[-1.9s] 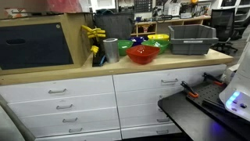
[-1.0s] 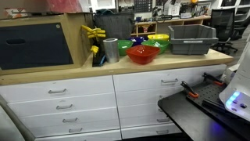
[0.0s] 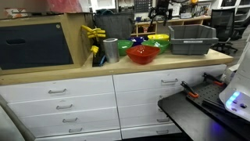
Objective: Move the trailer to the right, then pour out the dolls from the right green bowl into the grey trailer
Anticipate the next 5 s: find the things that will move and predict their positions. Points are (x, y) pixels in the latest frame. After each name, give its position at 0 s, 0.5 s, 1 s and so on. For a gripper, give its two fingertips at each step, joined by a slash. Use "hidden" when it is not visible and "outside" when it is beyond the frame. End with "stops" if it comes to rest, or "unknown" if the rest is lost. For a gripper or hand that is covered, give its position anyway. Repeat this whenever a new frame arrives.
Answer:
grey plastic bin (trailer): (192, 40) (192, 40) (192, 40) (192, 40) (195, 40) (196, 40) (197, 40) (198, 40) (199, 39) stops
gripper: (163, 25)/(152, 25) (160, 34)/(152, 34) (159, 35)/(158, 35) (166, 32)/(165, 32) (173, 32)/(173, 32) (177, 27)/(177, 27) (175, 26)/(175, 26) (172, 30)/(172, 30) (178, 28)/(177, 28) (175, 27)/(175, 27) (164, 26)/(164, 26)

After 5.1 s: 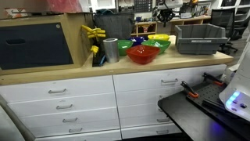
gripper: (164, 27)/(164, 27) (169, 30)/(169, 30) (175, 31)/(175, 31) (178, 29)/(178, 29) (178, 30)/(178, 30) (180, 30)/(180, 30) (179, 29)/(179, 29) (167, 28)/(166, 28) (169, 32)/(162, 33) (173, 36)/(161, 37) (174, 40)/(162, 41)

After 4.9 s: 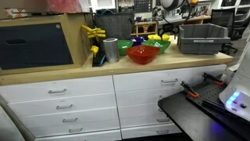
green bowl: (156, 46) (156, 46) (154, 47) (151, 46) (147, 44) (147, 38) (149, 31) (154, 24) (162, 18) (170, 11) (181, 6)
gripper: (174, 39)/(162, 41) (173, 43)/(164, 44) (169, 44)/(166, 44) (165, 41)/(164, 42) (159, 37)/(159, 37) (161, 31)/(160, 31) (162, 24)/(161, 24) (169, 15)/(168, 15) (177, 8)/(176, 8) (185, 1)/(185, 1) outside

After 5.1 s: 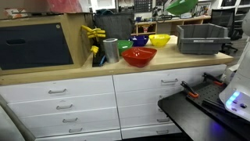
green bowl: (182, 5) (194, 3) (202, 1) (210, 0) (220, 0) (217, 1) (211, 3) (209, 4) (208, 4) (207, 3) (206, 1)

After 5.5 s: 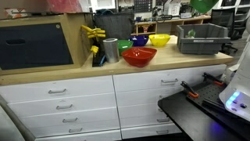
green bowl: (205, 0) (202, 0) (203, 0) (202, 0) (204, 3) (206, 7) (208, 11) (185, 20) (162, 27) (150, 33) (149, 37)
gripper: outside outside outside outside outside outside outside (192, 8)/(191, 8) (172, 16)/(171, 16) (160, 25)/(160, 25) (162, 28)/(162, 28)

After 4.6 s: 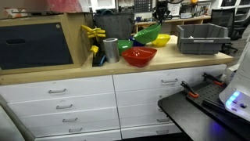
green bowl: (148, 34) (149, 38) (149, 42) (149, 45) (149, 47) stops
gripper: (160, 26)/(160, 26) (162, 29)/(162, 29) (163, 36)/(163, 36) (162, 38)/(162, 38) (163, 39)/(159, 39) (164, 33)/(155, 33) (166, 27)/(155, 28) (170, 20)/(158, 22) (172, 15)/(160, 18) (176, 10)/(163, 13) outside/(171, 2)

